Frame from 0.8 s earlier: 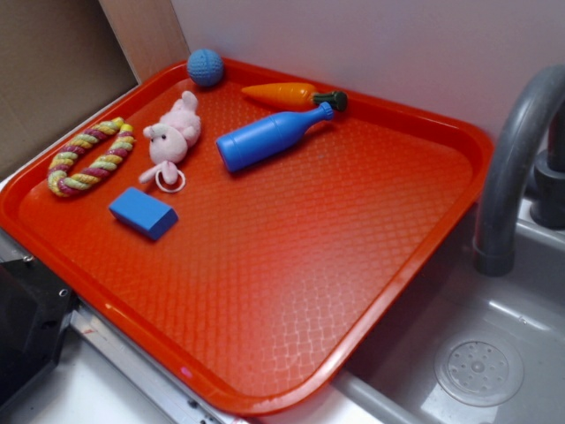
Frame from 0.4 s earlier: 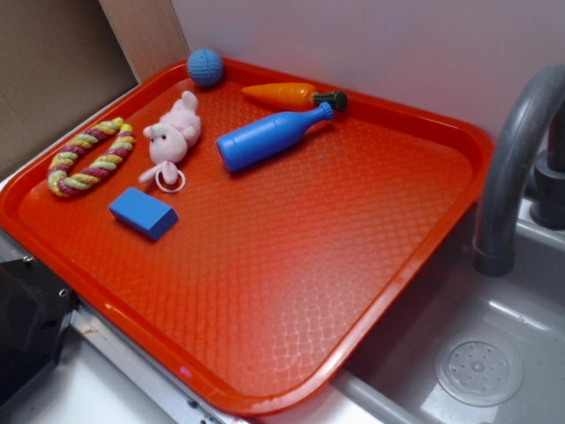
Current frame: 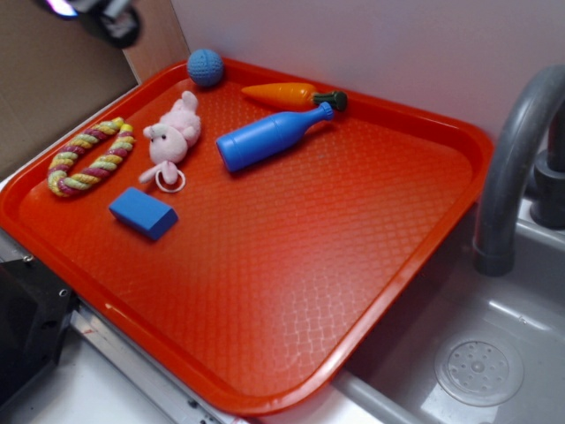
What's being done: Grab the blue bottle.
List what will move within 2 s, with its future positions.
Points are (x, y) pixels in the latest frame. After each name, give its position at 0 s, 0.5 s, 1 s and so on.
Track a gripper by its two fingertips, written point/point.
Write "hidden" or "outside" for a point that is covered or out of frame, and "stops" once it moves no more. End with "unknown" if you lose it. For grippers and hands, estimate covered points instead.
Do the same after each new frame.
blue bottle: (269, 138) (269, 138) (269, 138) (252, 124) (235, 110)
robot's right gripper: (102, 19)/(147, 40) (227, 57)/(267, 86) (277, 112)/(310, 143) (278, 140)/(306, 173) (268, 135)/(291, 164)

